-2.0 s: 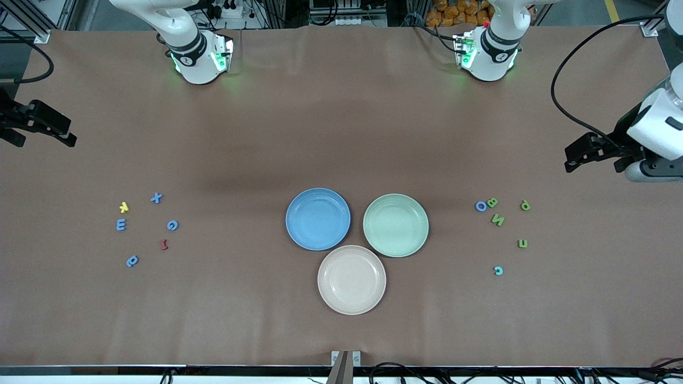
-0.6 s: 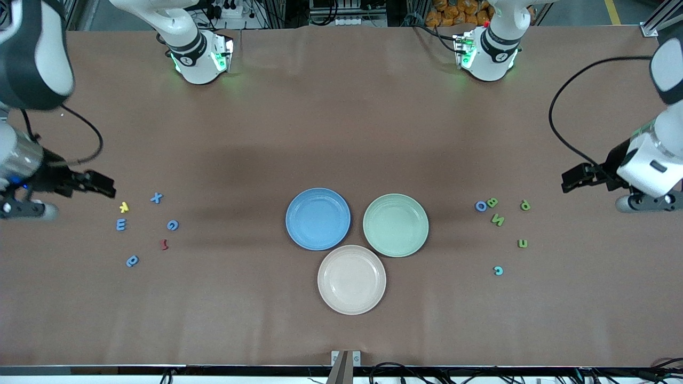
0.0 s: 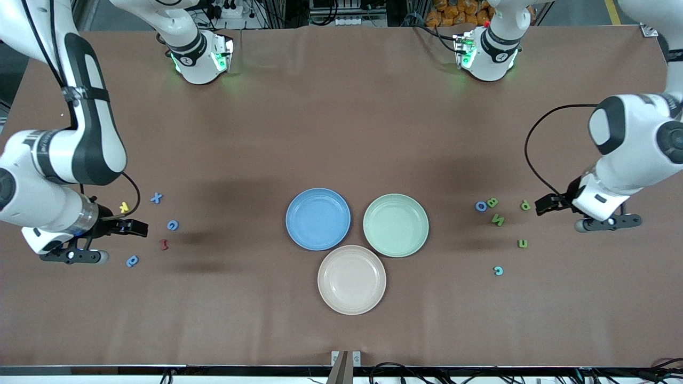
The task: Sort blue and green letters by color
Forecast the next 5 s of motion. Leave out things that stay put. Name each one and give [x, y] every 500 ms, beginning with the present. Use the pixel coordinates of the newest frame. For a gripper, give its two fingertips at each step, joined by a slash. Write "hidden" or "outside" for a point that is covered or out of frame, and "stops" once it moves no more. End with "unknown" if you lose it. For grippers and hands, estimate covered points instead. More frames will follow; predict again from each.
blue letter G: [173, 225] [173, 225] [173, 225] [173, 225] [173, 225] [173, 225] [198, 224] [247, 222] [296, 221] [318, 224] [322, 225]
green letter P: [525, 205] [525, 205] hidden [525, 205] [525, 205] [525, 205] [525, 205] [511, 209] [463, 213] [418, 217] [405, 220]
robot's left gripper: [540, 213]/[571, 210] [526, 214]/[555, 212] [520, 212]/[547, 210] [515, 209]/[543, 207] [511, 207]/[538, 206] [514, 208]/[532, 207] [521, 208]/[529, 208] [521, 214]/[531, 214] [460, 217]/[469, 216] [411, 220]/[419, 217] [400, 228]/[420, 218]
robot's right gripper: [111, 231]/[145, 233] [135, 224]/[164, 227] [150, 223]/[176, 227] [155, 221]/[181, 226] [160, 223]/[185, 228] [167, 228]/[180, 231] [191, 226]/[199, 229] [243, 222]/[251, 227] [292, 215]/[299, 223] [293, 199]/[311, 221] [222, 216]/[247, 231]

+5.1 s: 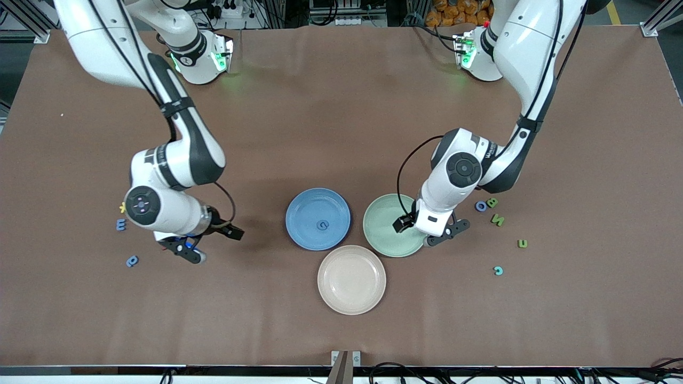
green letter U: [523, 243] [523, 243] hidden [523, 243] [523, 243] [523, 243] [523, 243] [508, 241] [469, 236] [407, 224] [385, 233]
robot's left gripper: [400, 230]/[423, 218] [437, 240]/[464, 231] [492, 242]/[520, 242] [518, 238]/[547, 243] [511, 242]/[538, 247] [512, 245]/[526, 248] [515, 246]/[523, 248] [512, 246]/[520, 248] [466, 241]/[474, 241] [408, 226]/[417, 225] [395, 225]/[414, 220]
robot's right gripper: [214, 218]/[239, 232] [157, 228]/[186, 232] [118, 245]/[148, 236] [113, 262]/[139, 242] [117, 267]/[141, 246] [119, 273]/[143, 252] [118, 276]/[140, 255] [119, 275]/[141, 254] [120, 271]/[142, 251] [123, 270]/[140, 254] [131, 266]/[140, 258]

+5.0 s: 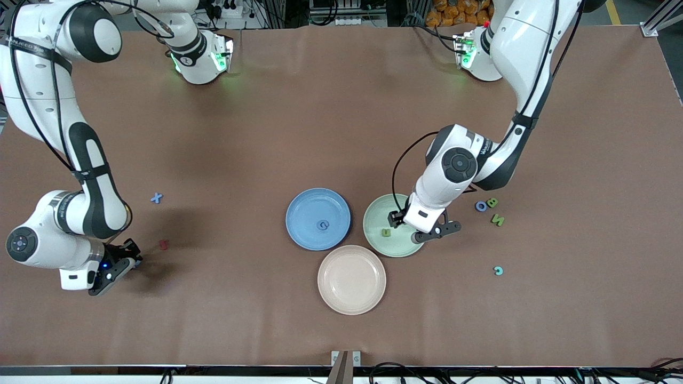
blue letter D: [137, 261] [164, 249] [216, 234] [272, 221] [308, 209] stops
green letter N: [497, 220] [497, 220] hidden hidden [497, 220] [497, 220] [498, 220] [498, 220] [452, 215] [416, 214] [397, 220]
robot's left gripper: [395, 225]/[413, 220] [423, 236]/[451, 232] [468, 236]/[497, 238] [493, 228]/[521, 233] [490, 220]/[517, 227] [488, 218]/[510, 224] [497, 221]/[507, 224] [503, 224]/[513, 227] [453, 219]/[463, 220] [416, 216]/[426, 215] [400, 221]/[421, 217]
robot's right gripper: [130, 266]/[139, 258] [156, 252]/[166, 245] [210, 235]/[221, 232] [265, 223]/[276, 224] [292, 207]/[314, 213] [245, 219]/[273, 223] [199, 222]/[228, 223] [157, 214]/[183, 222] [140, 203]/[162, 216] [143, 195]/[162, 209] [147, 193]/[168, 204]

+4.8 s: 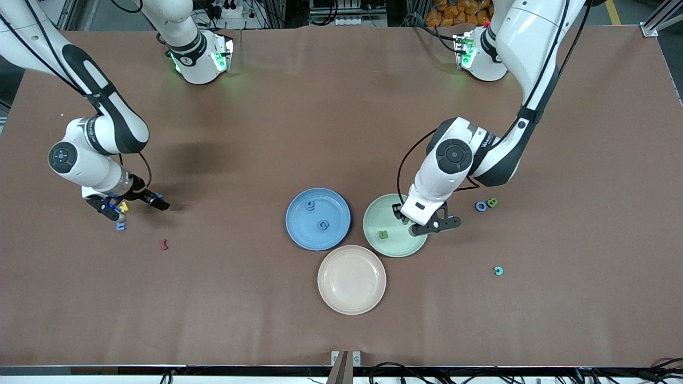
blue letter X: [157, 197] [157, 197] [157, 197] [157, 197] [196, 206] [244, 216] [292, 226] [320, 237] stops
green letter N: [400, 215] [393, 226] stops
robot's left gripper: [403, 219]/[416, 216] [408, 225]/[437, 221] [450, 226]/[480, 232] [464, 213]/[490, 228] [476, 200]/[500, 218] [479, 195]/[501, 213] [483, 194]/[505, 212] [484, 199]/[496, 209] [488, 203]/[495, 208] [490, 207]/[497, 212] [458, 211]/[467, 215]
robot's right gripper: [147, 193]/[166, 206] [147, 194]/[169, 203] [152, 195]/[166, 200] [155, 196]/[162, 199] [182, 205]/[188, 208] [227, 214]/[233, 219] [293, 221]/[297, 229] [285, 216]/[296, 238] [205, 220]/[226, 238] [132, 220]/[159, 228] [118, 221]/[145, 218]

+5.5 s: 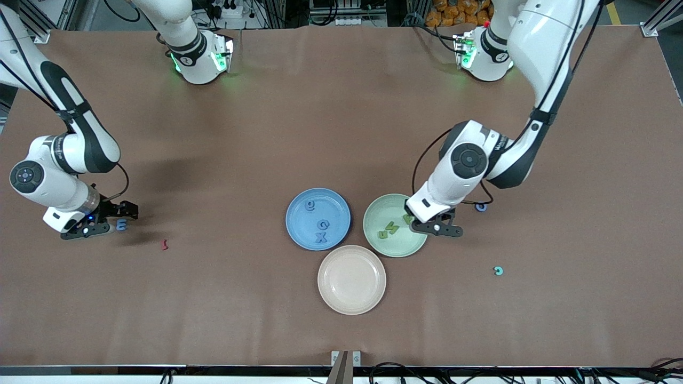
blue letter E: [121, 224] [121, 224] [121, 224] [125, 226] [169, 226] [224, 223] [282, 214] [326, 206] stops
green letter B: [411, 218] [405, 230] stops
robot's left gripper: [416, 219]/[425, 220] [404, 223]/[421, 223] [423, 227]/[452, 227] [474, 232]/[506, 235] [524, 220]/[558, 223] [546, 199]/[582, 200] [553, 196]/[591, 194] [546, 194]/[586, 191] [534, 187]/[576, 186] [544, 166]/[587, 166] [555, 151]/[600, 150]
robot's right gripper: [107, 222]/[135, 217] [104, 225]/[132, 221] [109, 226]/[131, 223] [119, 226]/[127, 225] [160, 225]/[168, 226] [220, 224]/[227, 228] [284, 210]/[290, 214] [303, 200]/[318, 211] [264, 207]/[292, 218] [207, 215]/[237, 219] [155, 190]/[188, 190]

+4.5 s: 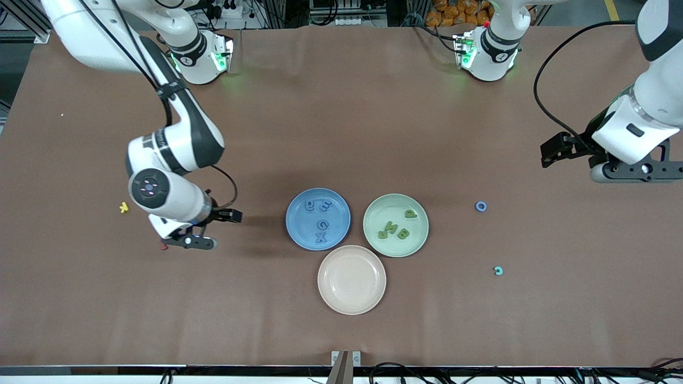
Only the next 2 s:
robot's left gripper: [545, 165]/[588, 165] [555, 151]/[600, 150] [559, 149]/[604, 148] [558, 142]/[602, 141] [561, 142]/[606, 141]
robot's right gripper: [206, 215]/[236, 219] [154, 189]/[188, 189] [133, 170]/[171, 168] [81, 156]/[123, 153] [48, 151]/[92, 150]

